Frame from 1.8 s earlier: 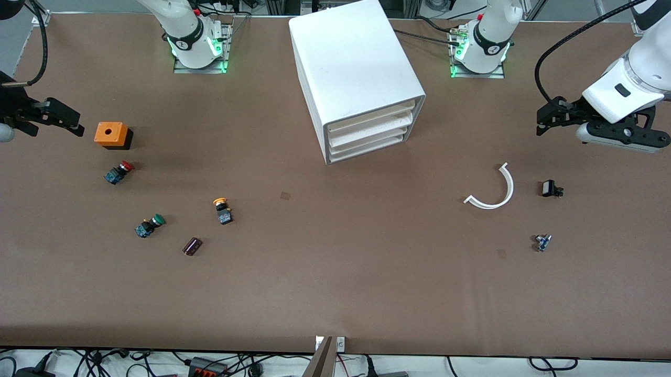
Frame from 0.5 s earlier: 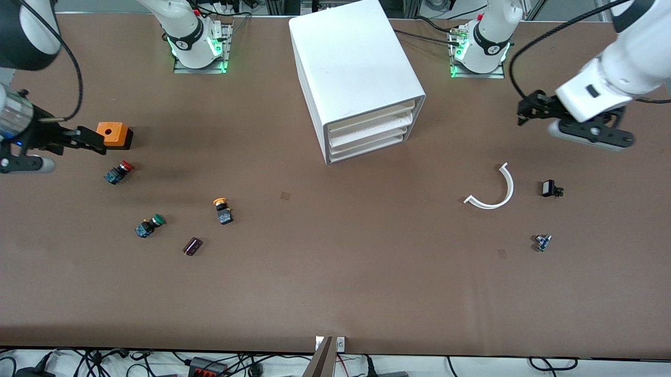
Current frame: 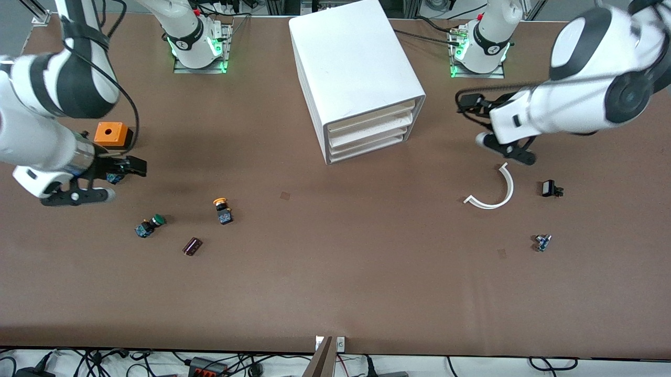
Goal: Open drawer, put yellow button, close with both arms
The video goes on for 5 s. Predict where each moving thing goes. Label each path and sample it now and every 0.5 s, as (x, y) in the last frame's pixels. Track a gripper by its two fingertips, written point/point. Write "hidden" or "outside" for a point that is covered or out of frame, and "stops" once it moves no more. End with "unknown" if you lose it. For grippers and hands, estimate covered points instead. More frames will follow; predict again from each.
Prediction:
white drawer: (369, 111) (369, 111) (369, 111) (369, 111) (370, 114) (371, 117) (373, 121) (375, 128) (378, 134) stops
robot's left gripper: (458, 109)/(487, 123) (417, 121)/(431, 139) (401, 115)/(407, 130) (393, 110)/(398, 123) (391, 109)/(393, 117) (391, 113)/(392, 116) (401, 138)/(402, 142) (407, 152)/(410, 161) (436, 161)/(453, 176) (473, 174)/(503, 185) (499, 199)/(534, 204)
robot's right gripper: (107, 176)/(143, 174) (156, 197)/(188, 192) (161, 204)/(193, 198) (168, 209)/(199, 203) (190, 215)/(220, 209) (199, 215)/(227, 208) (206, 213)/(234, 207) (206, 215)/(234, 209) (208, 217)/(235, 211) (216, 220)/(229, 216) (216, 224)/(229, 220)

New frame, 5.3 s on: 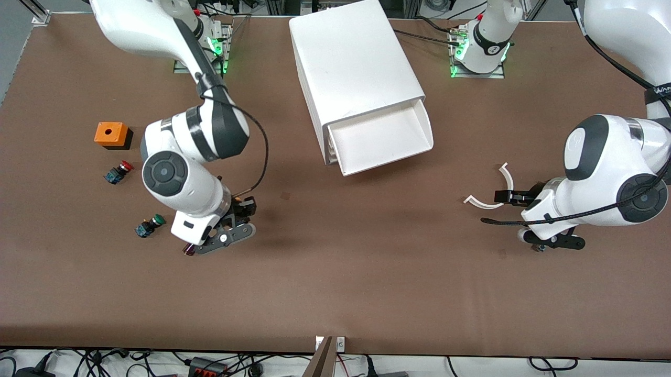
yellow push button: (239, 208) hidden hidden (356, 154) (372, 149) (375, 148) stops
robot's left gripper: (498, 198)/(533, 202) (503, 193)/(537, 196) (501, 193)/(535, 196) (501, 193)/(534, 196) (501, 193)/(534, 196) (501, 193)/(534, 196) (501, 193)/(534, 196) (480, 191)/(513, 190) (440, 192)/(472, 185) (395, 188)/(426, 179) (374, 170)/(404, 163)
robot's right gripper: (233, 223)/(246, 218) (285, 190)/(299, 185) (331, 157)/(346, 153) (351, 160)/(366, 155) (364, 153)/(378, 149) (370, 149)/(383, 145) (361, 151)/(390, 144) (301, 167)/(339, 165) (196, 207)/(235, 210) (145, 220)/(184, 224) (108, 219)/(147, 224)

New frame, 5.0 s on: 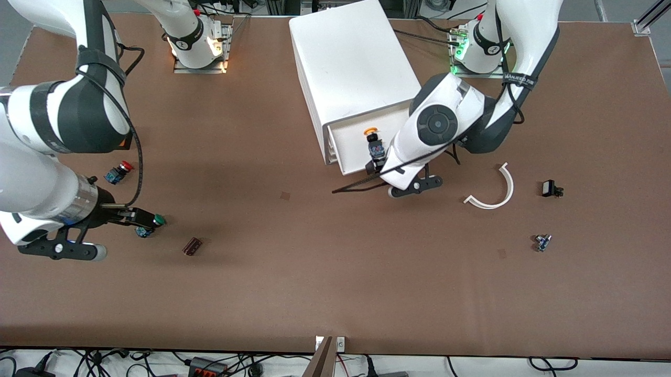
yellow push button: (374, 143) (365, 121) (360, 108) stops
white drawer: (379, 136) (372, 121) (369, 111) stops
robot's left gripper: (374, 171)/(404, 163) (366, 148)/(395, 142) (357, 133)/(387, 127) (357, 131)/(387, 126) (392, 157)/(424, 151) (453, 173)/(489, 172) (526, 162)/(568, 168) (562, 122)/(607, 128) (555, 132)/(596, 140) stops
robot's right gripper: (108, 219)/(148, 224) (55, 202)/(96, 208) (11, 173)/(54, 176) (18, 164)/(62, 167) (22, 151)/(65, 153) (34, 137)/(76, 139) (35, 137)/(78, 139) (36, 136)/(78, 138) (42, 138)/(84, 139) (44, 135)/(85, 137) (42, 132)/(84, 133)

